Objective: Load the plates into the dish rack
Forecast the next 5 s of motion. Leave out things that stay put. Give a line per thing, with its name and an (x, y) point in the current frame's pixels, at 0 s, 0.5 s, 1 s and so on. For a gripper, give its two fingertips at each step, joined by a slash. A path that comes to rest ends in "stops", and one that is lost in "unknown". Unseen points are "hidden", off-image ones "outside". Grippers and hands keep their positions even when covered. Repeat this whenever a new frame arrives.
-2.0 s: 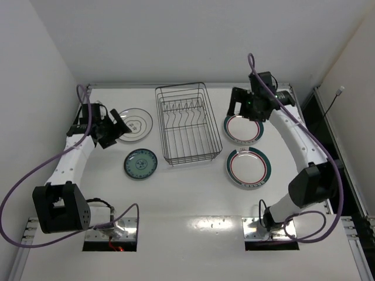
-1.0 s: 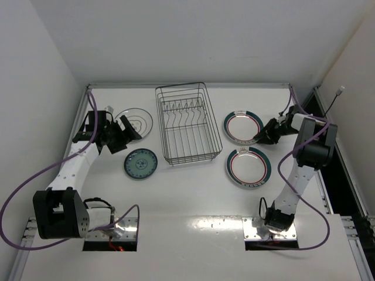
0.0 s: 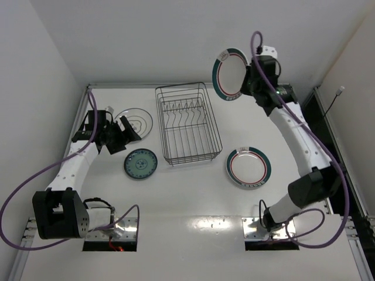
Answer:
white plate with green and red rim: (230, 74) (209, 93) (204, 97) (200, 104) stops
white plate with green and red rim: (248, 167) (248, 167) (248, 167) (248, 167) (248, 167) (248, 167) (245, 163) (256, 137) (238, 103) (203, 84) hidden
robot's right gripper: (244, 84)/(244, 84) (220, 94)/(220, 94) (215, 98)/(215, 98) (208, 105)/(210, 105) (227, 104)/(244, 105) (264, 162)/(278, 173) (258, 169)/(262, 176) (263, 157)/(264, 157) (259, 85)/(260, 85) (211, 87)/(211, 87) (206, 88)/(206, 87)

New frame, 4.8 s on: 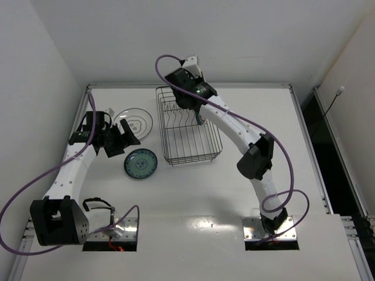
white plate with thin dark outline: (132, 125) (132, 125) (132, 125) (132, 125) (132, 125) (132, 125) (129, 120) (142, 101) (172, 115) (186, 112) (193, 103)
robot's left gripper: (127, 150)/(140, 143) (127, 150)/(140, 143) (126, 150)/(140, 143) (121, 152)/(135, 143) (124, 155)/(132, 142) (123, 142)/(126, 133) (123, 132)/(123, 132) (121, 109)/(121, 109) (155, 126)/(155, 125) (146, 121)/(155, 112) (122, 136)/(135, 125)
robot's right gripper: (207, 89)/(207, 89) (201, 93)/(201, 93) (196, 103)/(198, 103) (189, 103)/(206, 99) (201, 95)/(222, 92) (213, 101)/(234, 98) (220, 104)/(242, 101) (194, 108)/(212, 106) (186, 117)/(193, 120) (194, 109)/(195, 109) (198, 90)/(199, 90)

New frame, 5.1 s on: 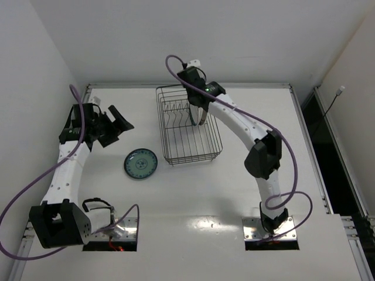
small blue-green patterned plate: (141, 163) (141, 163) (141, 163) (141, 163) (142, 161) (146, 151) (147, 117) (167, 118) (184, 115) (190, 91) (192, 98)
robot's left gripper: (120, 137)/(133, 127) (117, 141)/(130, 131) (122, 162)/(135, 151) (127, 175)/(138, 163) (136, 176)/(139, 172) (137, 165)/(137, 165) (138, 130)/(138, 130) (157, 134)/(157, 134) (157, 135)/(163, 130) (134, 146)/(146, 138) (128, 147)/(140, 139)
robot's right gripper: (199, 95)/(200, 95) (197, 96)/(198, 96) (195, 102)/(198, 101) (191, 85)/(208, 83) (209, 88)/(229, 87) (220, 94)/(241, 93) (191, 119)/(205, 118) (184, 123)/(191, 123) (191, 116)/(192, 116) (198, 90)/(199, 90) (198, 96)/(198, 96)

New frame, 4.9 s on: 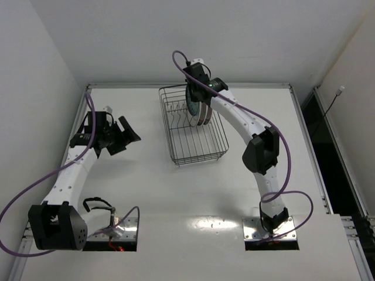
small blue-green patterned plate: (192, 98) (191, 95) hidden hidden hidden hidden hidden hidden hidden hidden (190, 110)
robot's left gripper: (128, 147)/(140, 139) (126, 149)/(138, 140) (124, 150)/(136, 141) (123, 150)/(135, 142) (123, 150)/(135, 142) (123, 150)/(135, 142) (121, 151)/(133, 143) (121, 153)/(132, 145) stops
robot's right gripper: (198, 96)/(198, 96) (195, 91)/(195, 91) (184, 98)/(184, 98) (183, 100)/(184, 100) (191, 95)/(192, 95) (189, 86)/(190, 86) (187, 92)/(187, 92) (187, 97)/(188, 97) (192, 99)/(192, 98) (189, 106)/(189, 106) (182, 112)/(198, 108)

